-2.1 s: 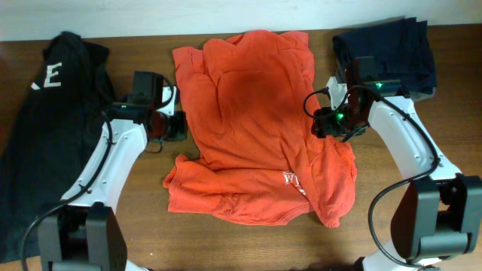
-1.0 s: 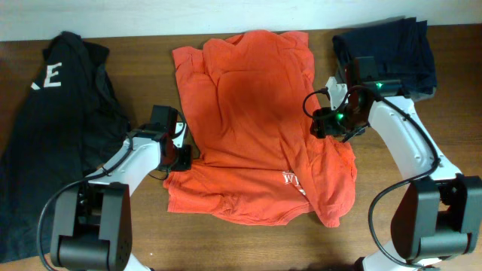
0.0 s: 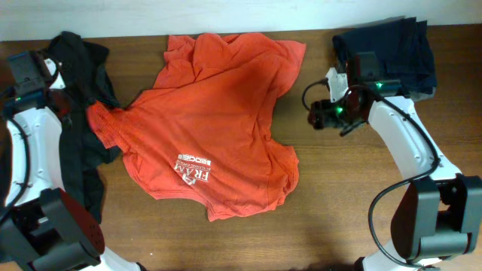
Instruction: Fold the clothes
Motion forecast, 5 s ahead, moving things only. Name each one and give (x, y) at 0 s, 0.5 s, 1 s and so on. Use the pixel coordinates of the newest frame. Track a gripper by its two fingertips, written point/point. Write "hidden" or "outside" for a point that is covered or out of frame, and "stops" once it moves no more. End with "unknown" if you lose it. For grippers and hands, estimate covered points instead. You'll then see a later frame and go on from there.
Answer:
red T-shirt: (214, 128) (214, 128) (214, 128) (214, 128) (224, 130) (248, 134) (261, 136) (261, 136) (261, 133) (236, 115) (213, 104)
robot's left gripper: (60, 105)/(87, 93) (106, 94)/(143, 85) (151, 101)/(188, 101) (149, 102)/(187, 102) (150, 102)/(187, 103) (157, 115)/(194, 116) (143, 114)/(177, 113) (145, 127)/(166, 126) (157, 124)/(157, 124) (124, 50)/(124, 50) (89, 54)/(125, 48)
robot's right gripper: (310, 121)/(332, 119) (286, 70)/(305, 67) (292, 62)/(303, 62) (297, 73)/(298, 73) (320, 82)/(320, 82) (389, 87)/(391, 87) (388, 84)/(417, 93) (372, 80)/(401, 87) (372, 79)/(401, 85) (368, 79)/(396, 84) (357, 78)/(387, 83)

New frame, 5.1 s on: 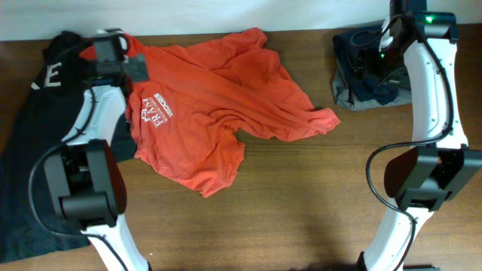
red T-shirt: (209, 102) (209, 102) (209, 102) (204, 108) (199, 116) (199, 117) (199, 117) (210, 120) (236, 126) stops
robot's left gripper: (104, 69)/(140, 66) (146, 138)/(182, 134) (157, 177)/(177, 169) (142, 177)/(142, 177) (87, 173)/(118, 155) (84, 167)/(118, 145) (87, 163)/(121, 141) (87, 163)/(121, 141) (87, 160)/(121, 139) (87, 156)/(120, 134) (92, 158)/(125, 137)
robot's right gripper: (355, 78)/(389, 83) (353, 77)/(391, 83) (353, 77)/(391, 83) (351, 78)/(388, 84) (330, 119)/(363, 126) (308, 143)/(327, 146) (321, 146)/(325, 147) (350, 156)/(351, 156) (363, 158)/(367, 160) (310, 54)/(338, 51) (299, 53)/(318, 52)

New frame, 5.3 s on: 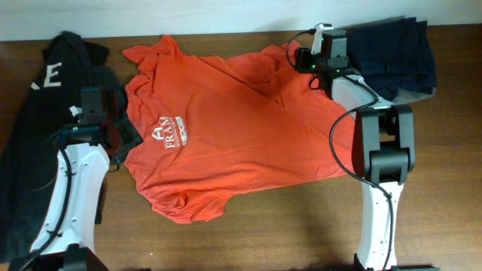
robot's left gripper: (93, 159)/(126, 139) (93, 158)/(127, 138) (93, 156)/(126, 136) (93, 156)/(126, 136) (93, 155)/(126, 136) (93, 147)/(129, 129) (109, 121)/(150, 110) (112, 166)/(155, 149) (159, 213)/(196, 201) (178, 229)/(208, 222) (187, 216)/(203, 213)
robot's right gripper: (295, 53)/(312, 53) (295, 53)/(307, 55) (301, 53)/(301, 53) (304, 33)/(304, 33) (332, 24)/(333, 24) (332, 18)/(364, 21) (345, 24)/(385, 32) (342, 58)/(391, 64) (334, 115)/(374, 125) (331, 118)/(370, 127) (331, 118)/(370, 128)

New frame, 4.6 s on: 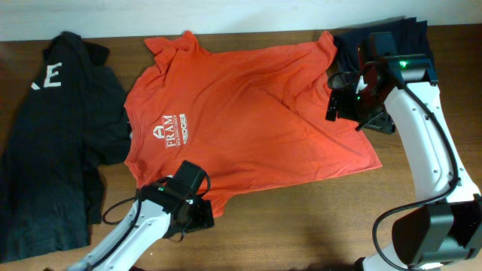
red T-shirt: (241, 122) (241, 122) (240, 118) (240, 115) (240, 115) (240, 115) (240, 116) (239, 118) (239, 120) (238, 122) (235, 111)
robot's left gripper: (178, 229)/(208, 221) (194, 213)/(198, 213) (178, 194)/(178, 194) (154, 173)/(154, 173) (154, 170)/(154, 170) (154, 169)/(154, 169) (153, 169)/(153, 169) (140, 169)/(140, 169) (131, 176)/(131, 176) (151, 179)/(151, 179) (143, 146)/(143, 146)
robot's right gripper: (331, 118)/(370, 127) (331, 118)/(370, 128) (335, 125)/(374, 135) (332, 163)/(362, 173) (332, 176)/(354, 183) (334, 174)/(351, 179) (341, 182)/(342, 183) (355, 184)/(355, 184) (364, 185)/(365, 185) (371, 179)/(371, 179) (369, 153)/(369, 153)

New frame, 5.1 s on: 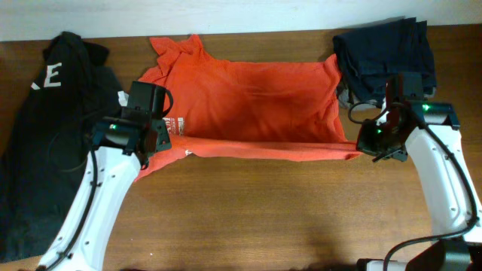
robot's left gripper: (144, 140)/(144, 140) (155, 136)/(155, 136) (154, 125)/(154, 125) (150, 115)/(154, 113) (135, 114)/(169, 108) (137, 43)/(177, 43) (157, 43)/(188, 44) (143, 50)/(169, 49) (158, 50)/(160, 50) (151, 31)/(151, 31) (153, 56)/(153, 56)
robot's right gripper: (368, 149)/(368, 149) (361, 134)/(361, 134) (349, 126)/(349, 126) (342, 116)/(342, 116) (333, 115)/(351, 120) (351, 53)/(374, 56) (314, 55)/(335, 54) (299, 62)/(320, 59) (299, 65)/(321, 62) (303, 63)/(325, 60) (307, 58)/(328, 55)

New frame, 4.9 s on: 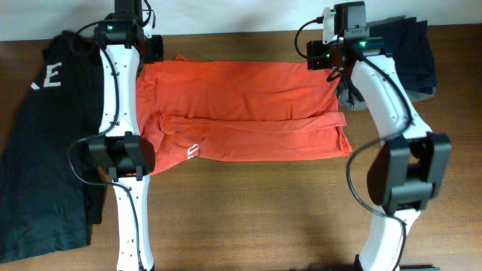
red T-shirt: (235, 111) (235, 111) (235, 111) (235, 111) (235, 111) (234, 112) (232, 118) (231, 124) (234, 129) stops
robot's left gripper: (153, 55)/(153, 55) (154, 57)/(154, 57) (154, 57)/(154, 57) (154, 56)/(154, 56) (153, 54)/(153, 54) (151, 50)/(151, 50) (148, 67)/(148, 67) (149, 65)/(149, 65) (156, 104)/(156, 104) (153, 128)/(153, 128) (147, 128)/(158, 128)
robot's right gripper: (308, 56)/(330, 53) (313, 58)/(334, 57) (324, 63)/(344, 63) (327, 63)/(336, 63) (331, 61)/(331, 61) (334, 62)/(335, 62) (342, 73)/(342, 73) (349, 85)/(349, 85) (346, 99)/(347, 99) (345, 125)/(346, 125) (341, 119)/(362, 121)

